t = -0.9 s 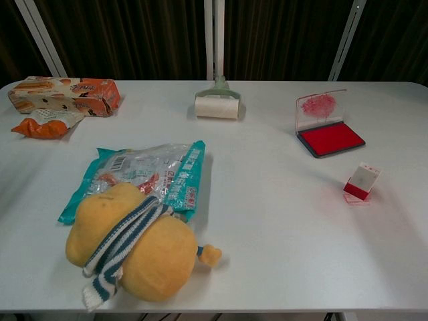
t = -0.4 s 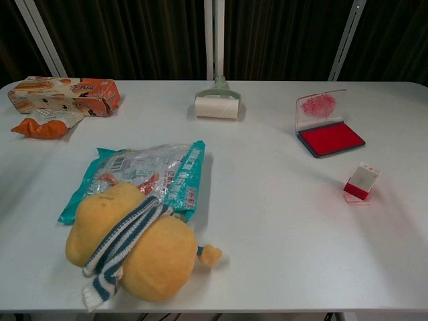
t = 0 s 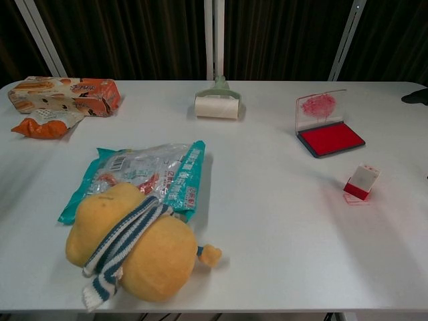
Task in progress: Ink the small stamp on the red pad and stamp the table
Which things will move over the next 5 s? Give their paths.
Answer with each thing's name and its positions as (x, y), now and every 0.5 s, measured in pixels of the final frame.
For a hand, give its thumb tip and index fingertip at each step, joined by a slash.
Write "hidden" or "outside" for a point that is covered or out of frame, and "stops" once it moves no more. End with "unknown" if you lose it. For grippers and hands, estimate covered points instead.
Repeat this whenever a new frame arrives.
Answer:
grey five-fingered robot hand: (427, 178)/(403, 99) (379, 187)/(354, 117) (363, 188)/(336, 122) (368, 186)/(341, 121) (372, 183)/(344, 118) (384, 172)/(356, 104) (393, 181)/(366, 135) (383, 184)/(363, 152) (369, 186)/(357, 165) (365, 184)/(357, 168) (363, 182)/(357, 169)

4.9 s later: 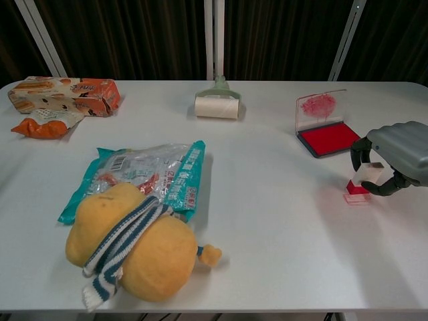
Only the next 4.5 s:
small white and red stamp: (364, 179) (365, 172) (363, 157) (348, 125) (340, 132) (336, 129) (352, 141) (365, 170) (362, 180) (359, 178)
grey five-fingered robot hand: (362, 184)/(357, 171) (363, 177)/(358, 163) (360, 162)/(355, 149) (344, 130)/(339, 118) (336, 138)/(332, 126) (332, 134)/(327, 122) (349, 146)/(343, 134) (363, 176)/(356, 164) (362, 185)/(349, 173) (369, 185)/(338, 146)

